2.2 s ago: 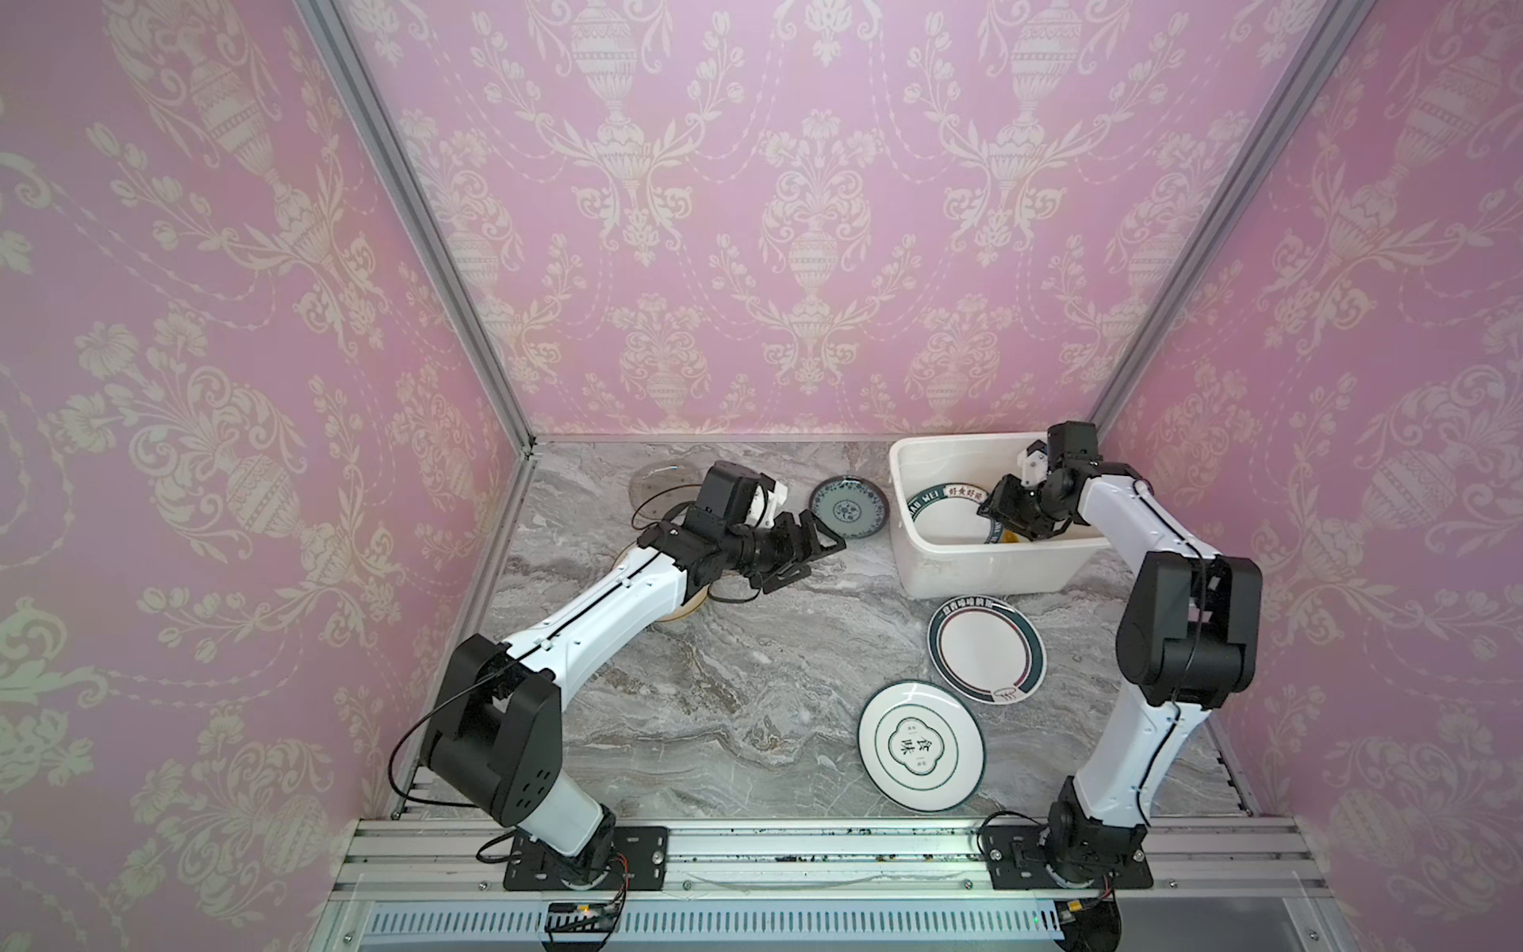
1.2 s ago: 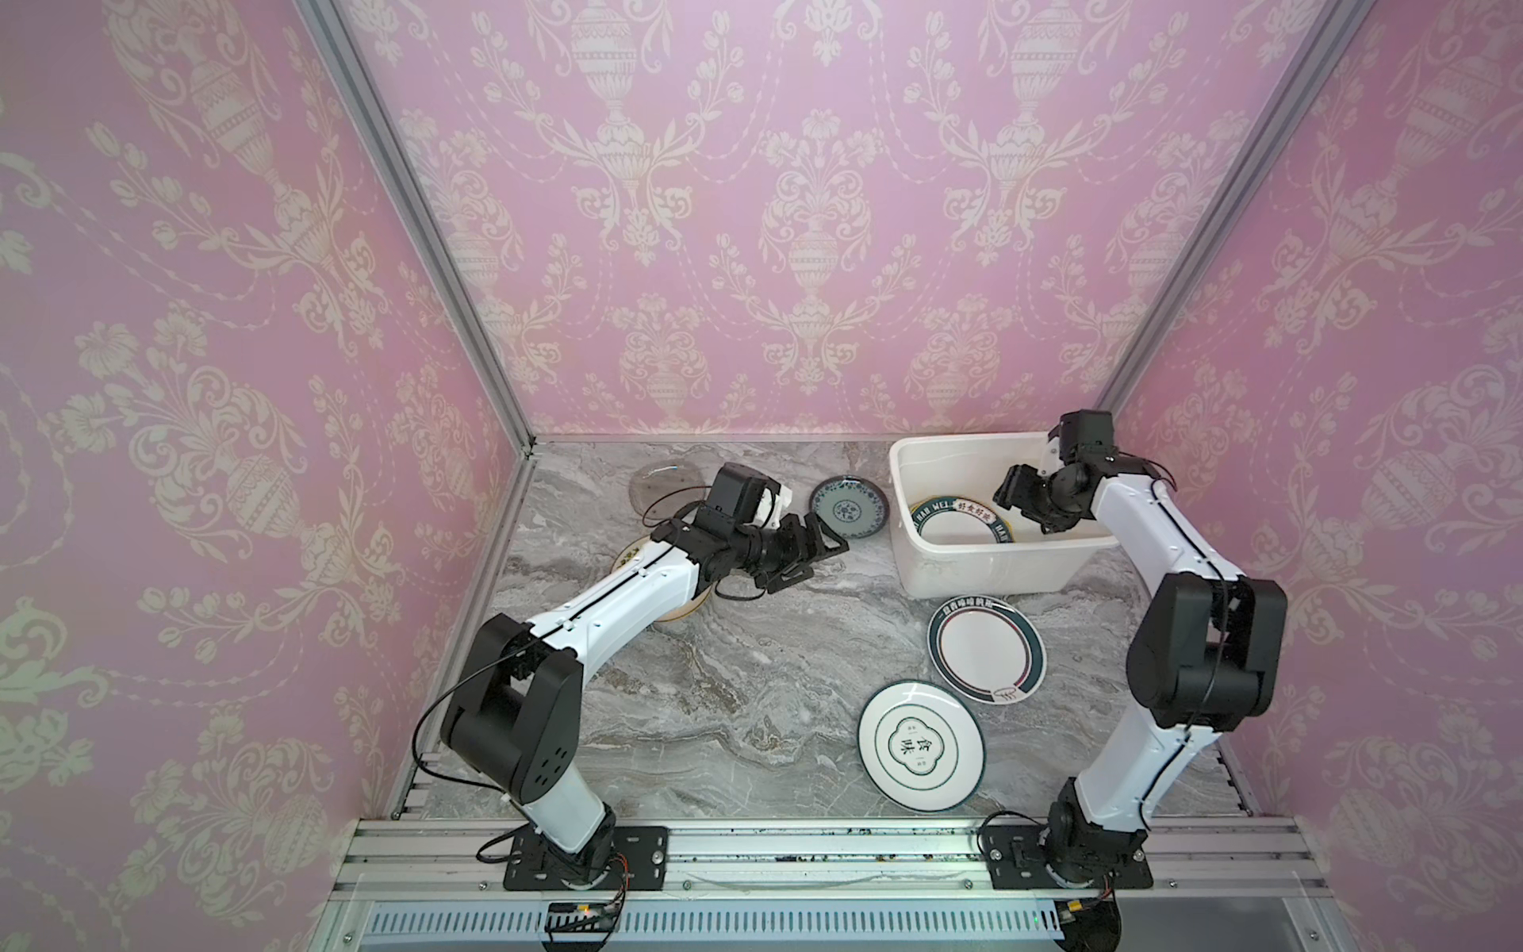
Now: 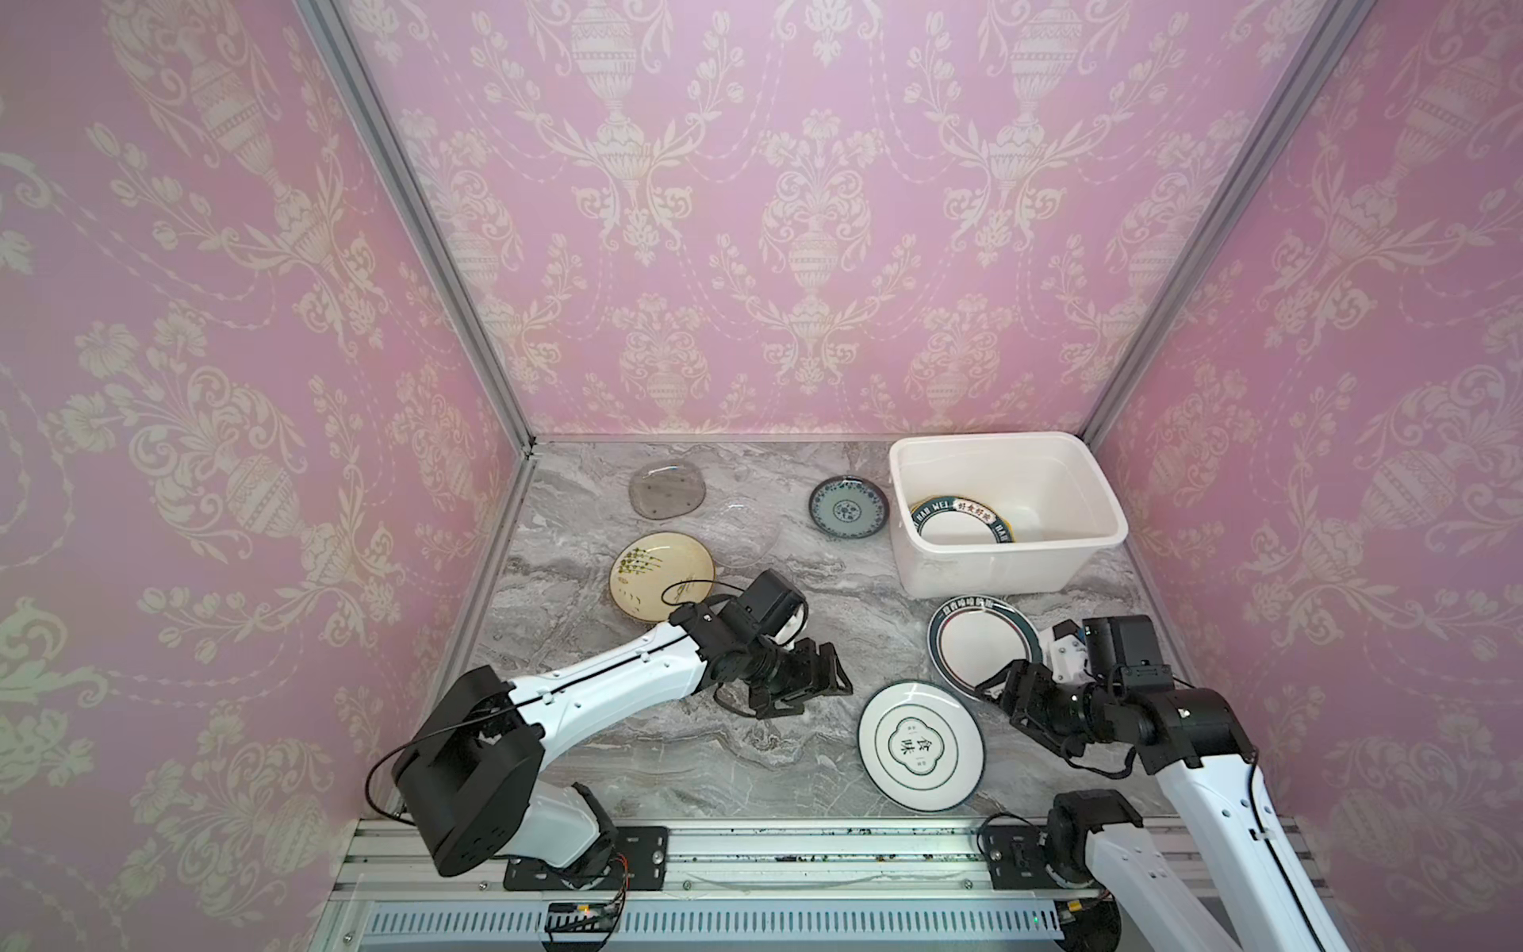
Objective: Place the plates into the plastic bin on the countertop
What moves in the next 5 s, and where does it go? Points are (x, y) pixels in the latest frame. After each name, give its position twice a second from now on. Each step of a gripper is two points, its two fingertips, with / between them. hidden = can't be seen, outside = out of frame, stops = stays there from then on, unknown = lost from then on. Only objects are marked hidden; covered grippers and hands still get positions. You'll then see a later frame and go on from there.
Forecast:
white plate with thin black outline: (921, 745) (921, 745) (916, 738) (912, 732) (902, 709) (897, 700) (903, 682) (921, 643) (937, 595) (957, 540) (979, 496)
robot's left gripper: (804, 709)/(851, 691) (837, 725)/(876, 696) (852, 736)/(891, 707) (859, 740)/(895, 712) (861, 738)/(897, 710) (861, 739)/(896, 710) (862, 736)/(896, 707) (831, 696)/(861, 661) (814, 666)/(844, 623) (803, 601)/(844, 577) (786, 579)/(835, 571)
robot's right gripper: (976, 693)/(1009, 720) (958, 722)/(995, 751) (948, 731)/(984, 756) (939, 716)/(970, 739) (929, 689)/(944, 705) (923, 693)/(927, 697) (930, 693)/(933, 695) (956, 640)/(959, 642) (973, 592)/(975, 594) (989, 545)/(992, 548) (1020, 495)/(1023, 497)

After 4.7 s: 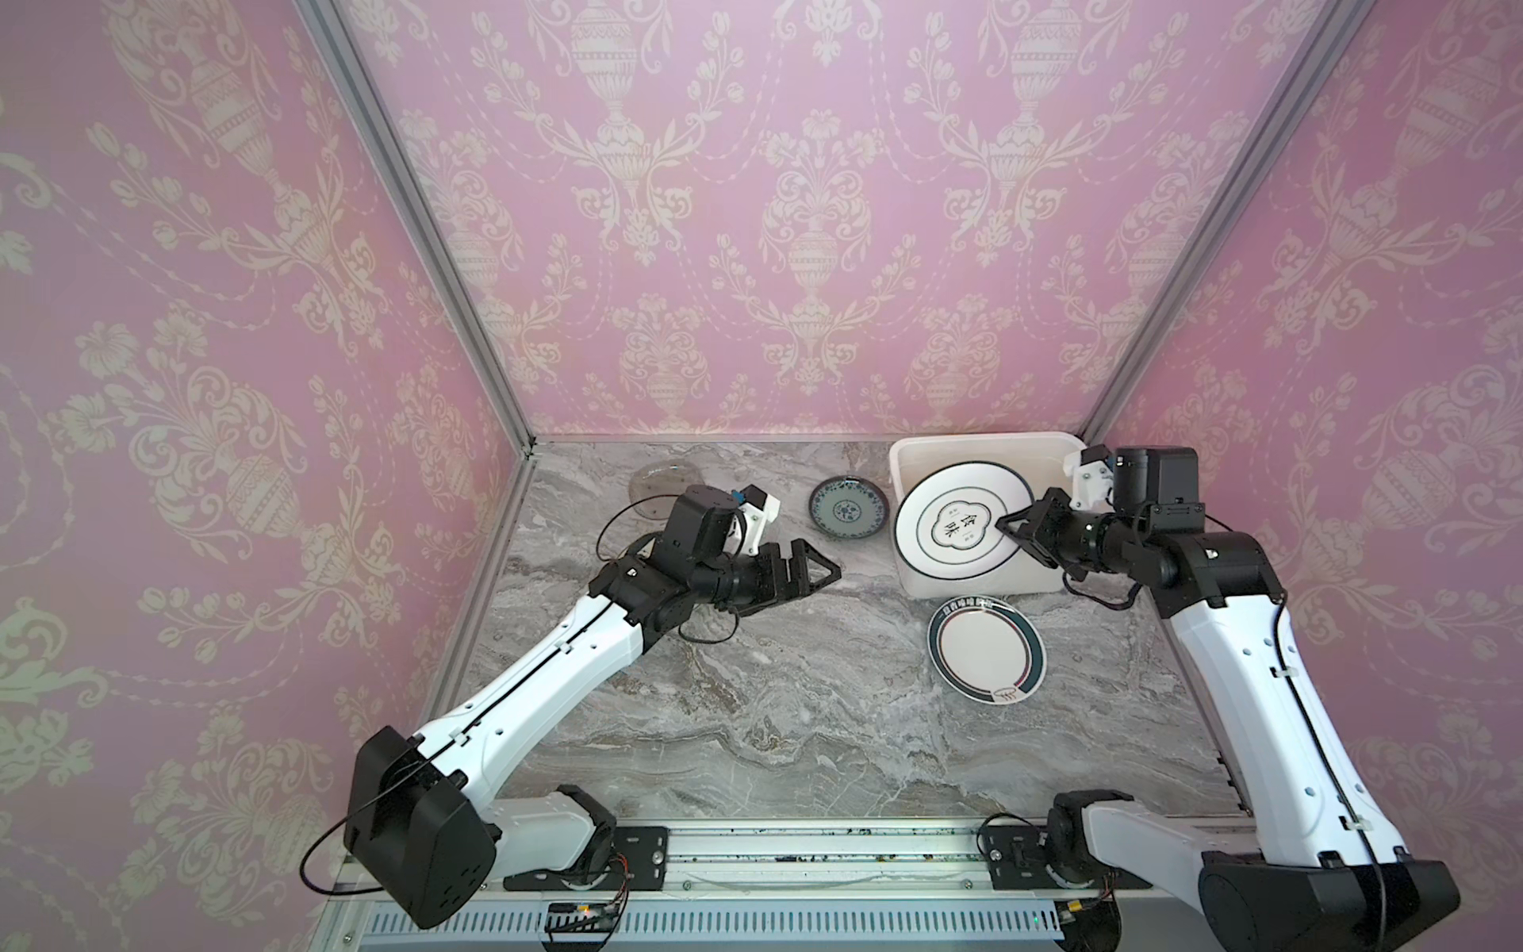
white plate with thin black outline: (964, 521) (986, 483) (970, 491) (959, 501) (956, 508) (954, 514) stops
robot's left gripper: (794, 590)/(839, 574) (797, 559)/(849, 557) (835, 488)/(893, 492) (871, 439)/(930, 439) (857, 473)/(915, 474) (855, 475)/(913, 476) (852, 475)/(910, 476) (847, 475)/(905, 475) (838, 481)/(896, 482) (833, 478)/(900, 487) (798, 605)/(860, 598)
robot's right gripper: (1000, 523)/(1002, 525) (1021, 487)/(1023, 489) (999, 489)/(1001, 491) (985, 501)/(987, 503) (977, 514)/(979, 516) (972, 508)/(984, 518) (970, 509)/(990, 522) (969, 517)/(996, 531) (981, 478)/(1022, 497) (996, 471)/(1038, 492) (1005, 567)/(1049, 591)

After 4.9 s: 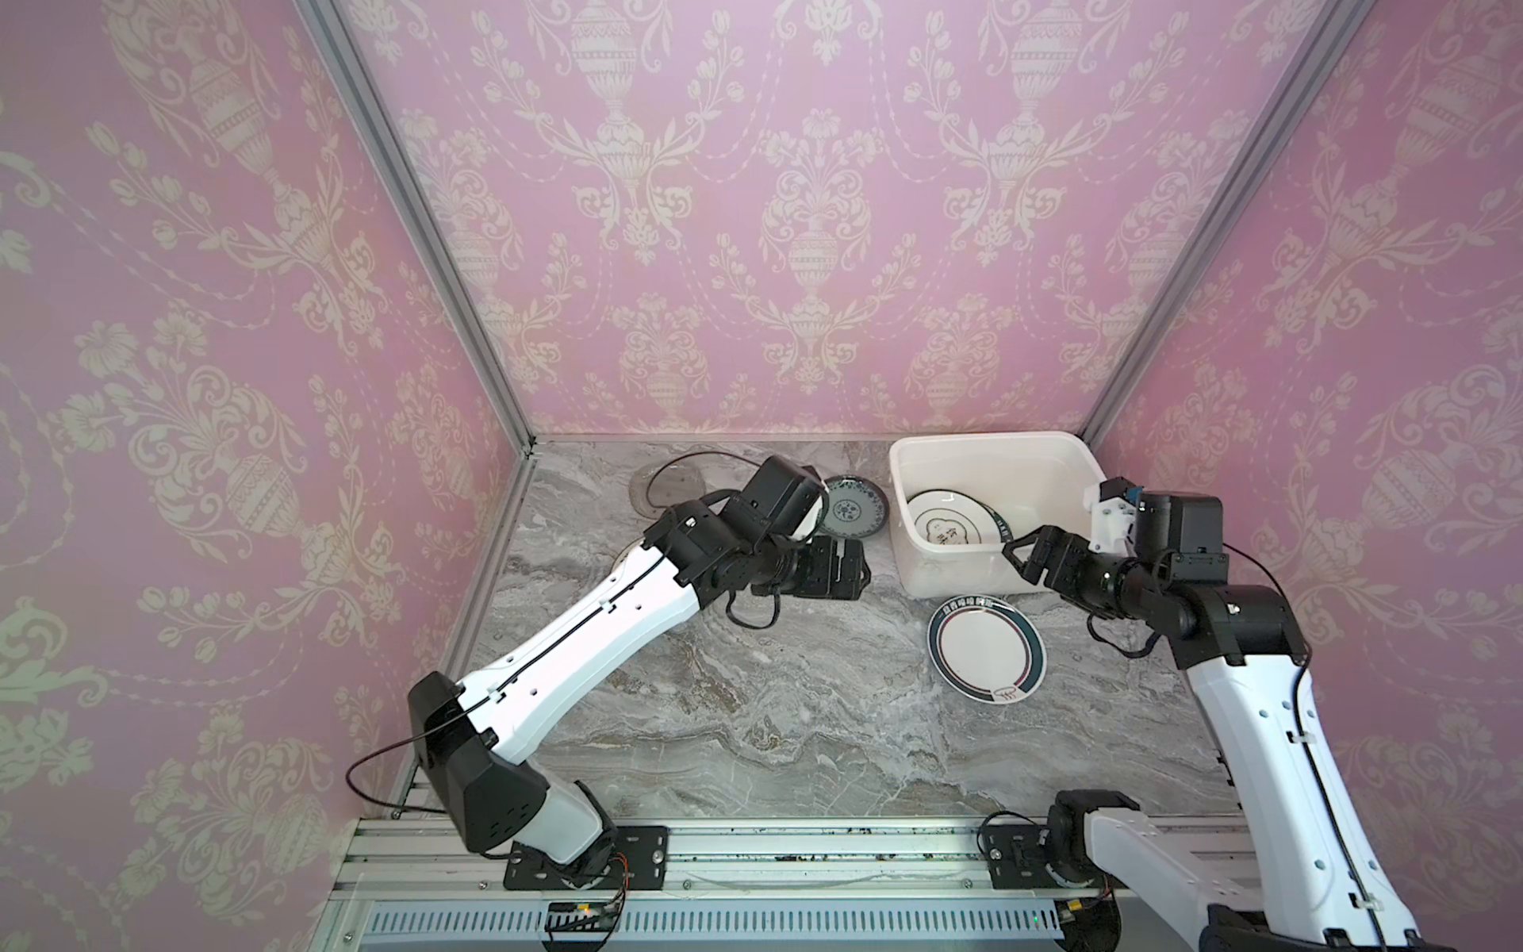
white plate with green and red rim: (985, 650) (985, 650) (985, 650) (985, 650) (985, 650) (972, 650) (963, 650) (957, 650) stops
robot's left gripper: (803, 578)/(869, 579) (824, 652)/(871, 621) (873, 653)/(909, 612) (910, 665)/(938, 621) stops
robot's right gripper: (1006, 550)/(1050, 573) (1006, 617)/(1050, 649) (1031, 634)/(1072, 674) (1040, 647)/(1073, 690) (1020, 648)/(1043, 684) (1008, 650)/(1021, 673) (1009, 636)/(1013, 646) (1007, 644)/(1016, 665) (995, 656)/(1008, 685) (989, 663)/(993, 673) (990, 659)/(991, 661)

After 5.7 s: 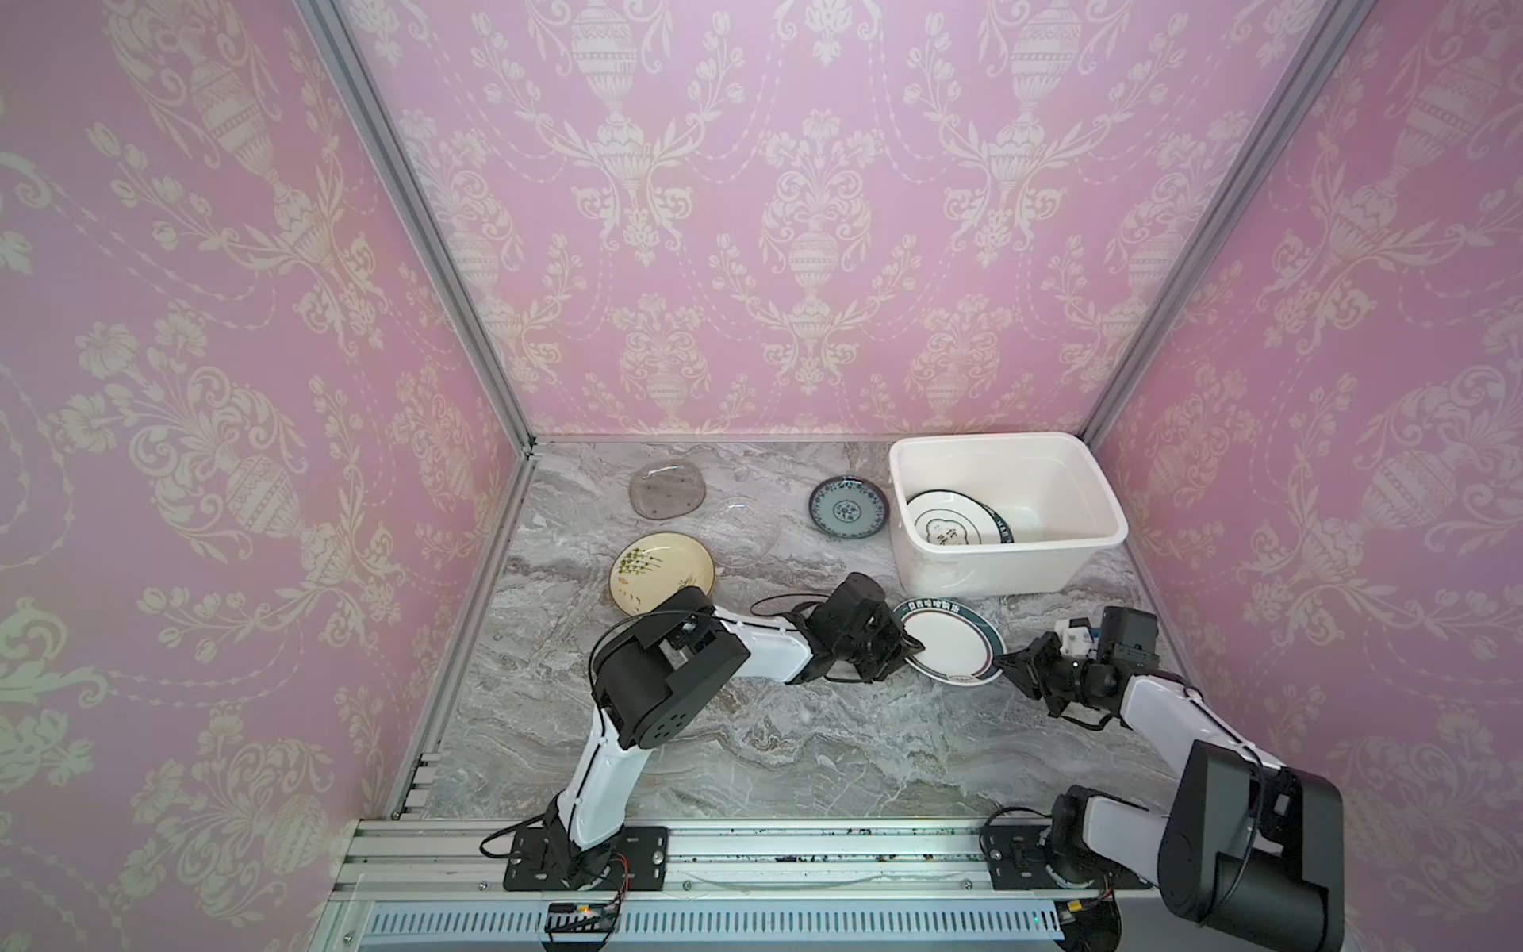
white plate with green and red rim: (947, 643) (928, 636) (905, 625) (877, 610) (866, 604) (865, 599) (863, 595) (869, 579) (886, 546) (911, 522) (947, 512)
robot's left gripper: (918, 652)/(922, 647) (907, 650)/(909, 647) (857, 612)/(859, 609) (825, 608)/(828, 606) (829, 604)/(832, 601) (830, 603)/(832, 601) (829, 593)/(832, 591) (811, 602)/(837, 581) (798, 571)/(831, 551) (796, 542)/(836, 530) (801, 534)/(845, 522)
robot's right gripper: (993, 660)/(994, 662) (993, 630)/(1004, 659) (985, 610)/(996, 643) (946, 571)/(954, 596) (922, 587)/(929, 607) (886, 601)/(891, 613) (883, 591)/(884, 596) (885, 591)/(886, 594) (893, 559)/(895, 562) (960, 497)/(963, 501) (1007, 495)/(1010, 499)

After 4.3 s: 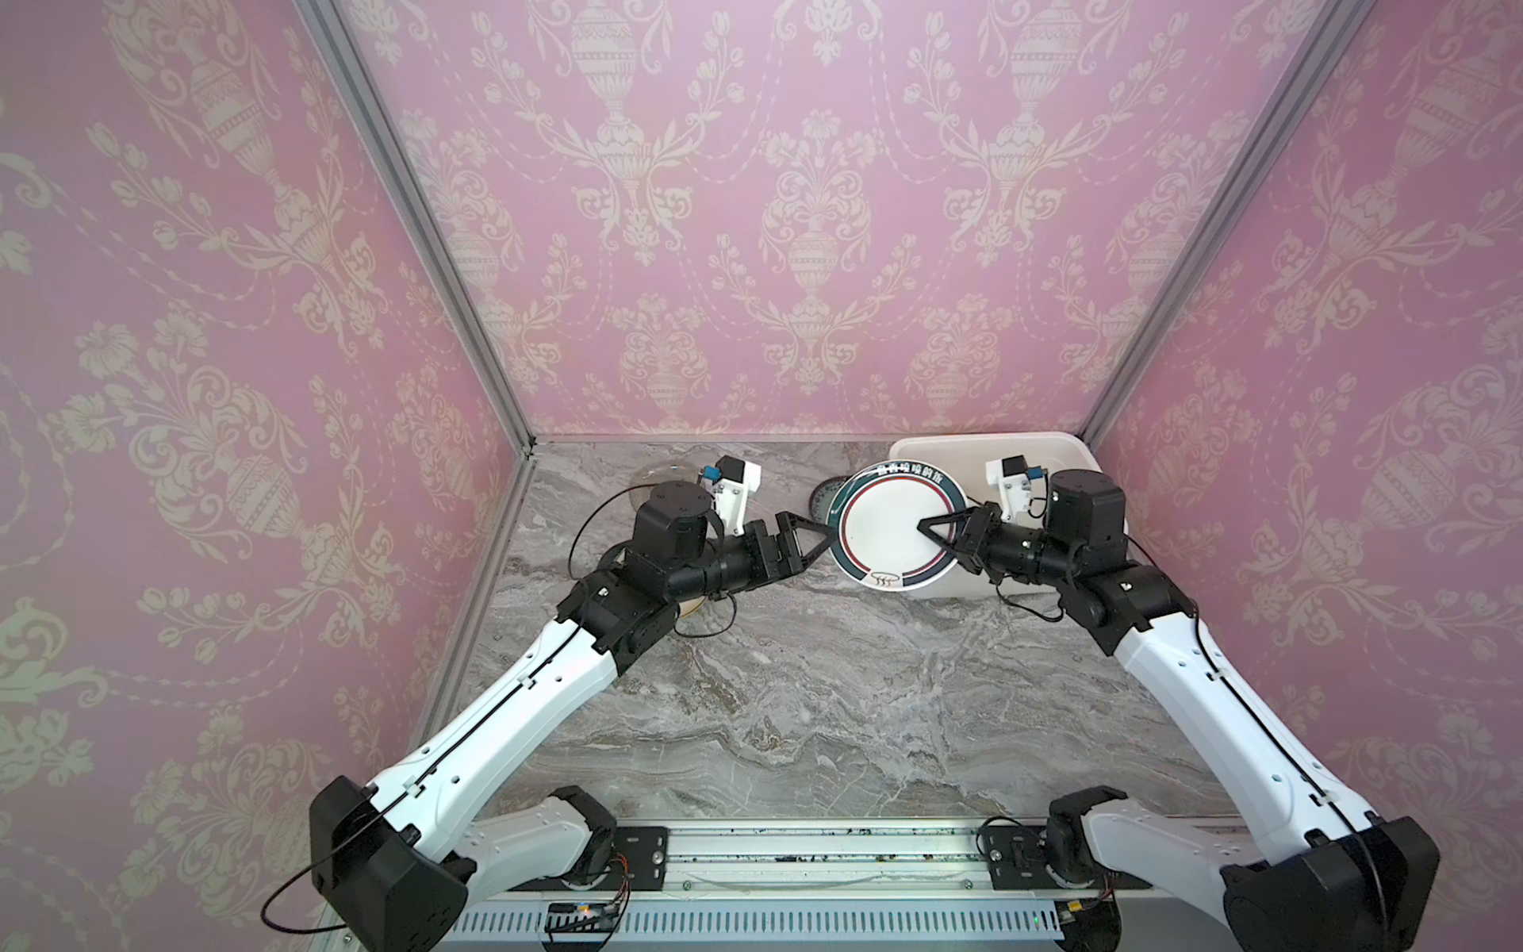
white plate with green and red rim: (897, 526) (933, 516) (969, 507) (969, 502) (959, 510) (956, 513) stops
robot's left gripper: (797, 551)/(836, 535) (795, 539)/(838, 527) (807, 532)/(853, 521) (812, 535)/(858, 521) (812, 531)/(857, 517) (806, 533)/(852, 518) (797, 531)/(844, 515) (769, 530)/(818, 510) (660, 561)/(717, 530) (568, 608)/(624, 567) (569, 587)/(623, 553)
robot's right gripper: (921, 524)/(923, 527) (1012, 484)/(1015, 488) (994, 506)/(997, 510) (982, 498)/(985, 501) (964, 514)/(967, 517) (958, 515)/(971, 527) (959, 516)/(987, 537) (964, 518)/(1002, 541) (971, 504)/(1012, 530) (905, 486)/(938, 506) (753, 625)/(789, 639)

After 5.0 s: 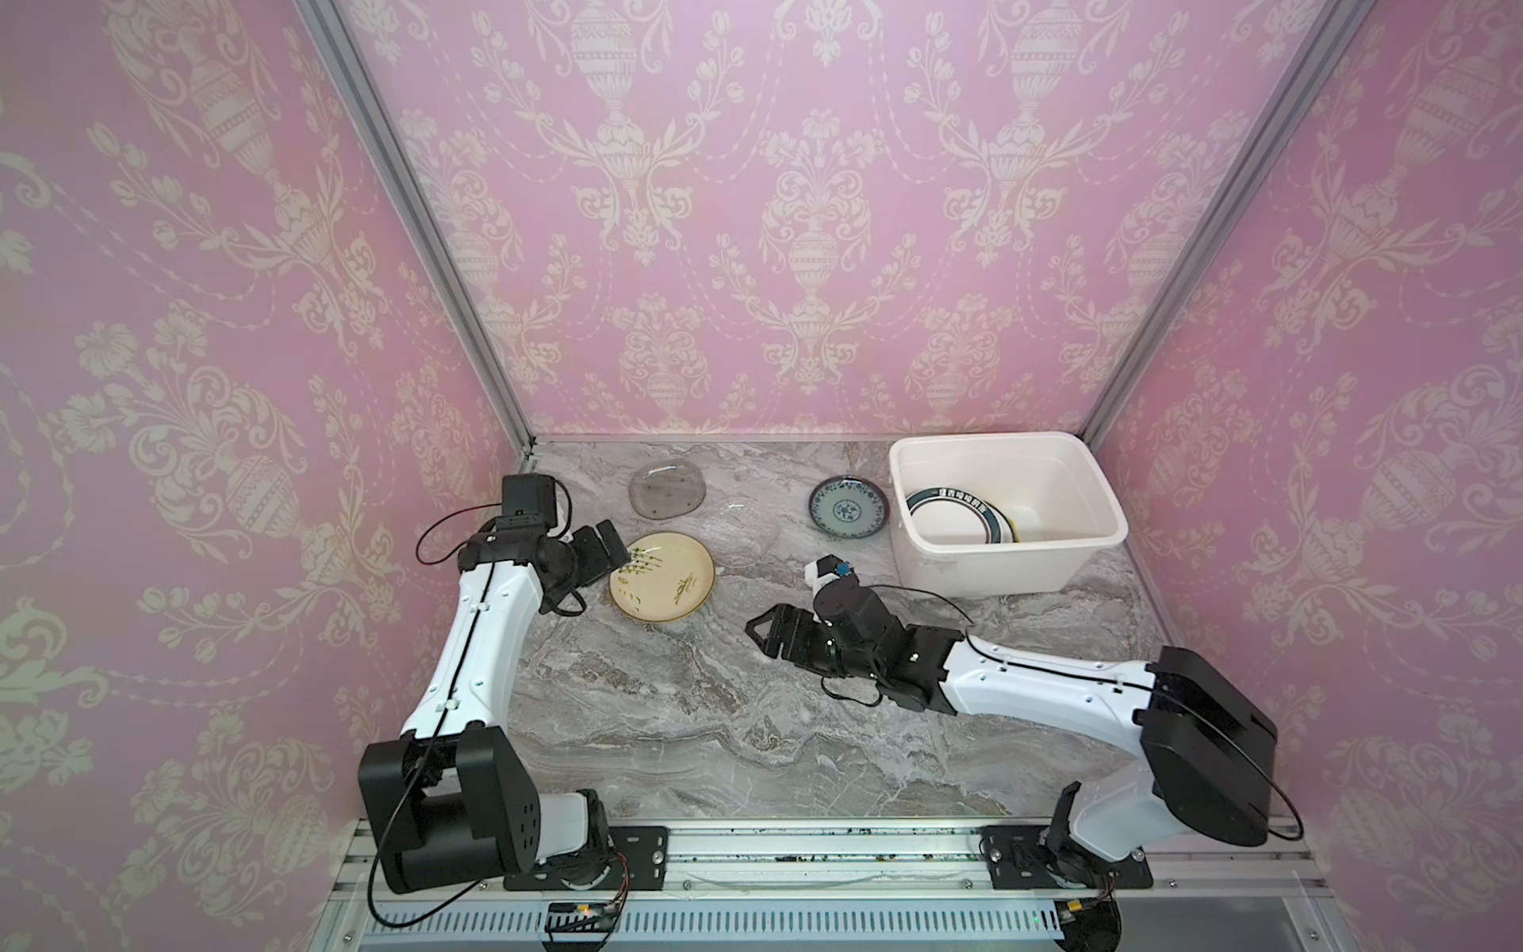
cream plate with plant pattern: (662, 576) (662, 576) (662, 576) (662, 576) (659, 581) (657, 595) (682, 610) (743, 589) (766, 586) (782, 587) (801, 580)
robot's left gripper: (570, 586)/(624, 553) (594, 593)/(634, 556) (609, 587)/(643, 554) (612, 592)/(644, 561) (592, 596)/(627, 561) (570, 601)/(608, 561) (593, 606)/(636, 571) (649, 593)/(695, 570) (719, 612)/(747, 605) (738, 599)/(743, 598) (757, 605)/(761, 602)
robot's right gripper: (749, 626)/(784, 640) (705, 628)/(732, 645) (700, 603)/(720, 624) (686, 602)/(698, 613) (693, 605)/(696, 608) (698, 618)/(700, 620) (732, 628)/(734, 629) (798, 604)/(800, 605) (826, 603)/(829, 604) (840, 606)/(842, 607) (836, 586)/(849, 595)

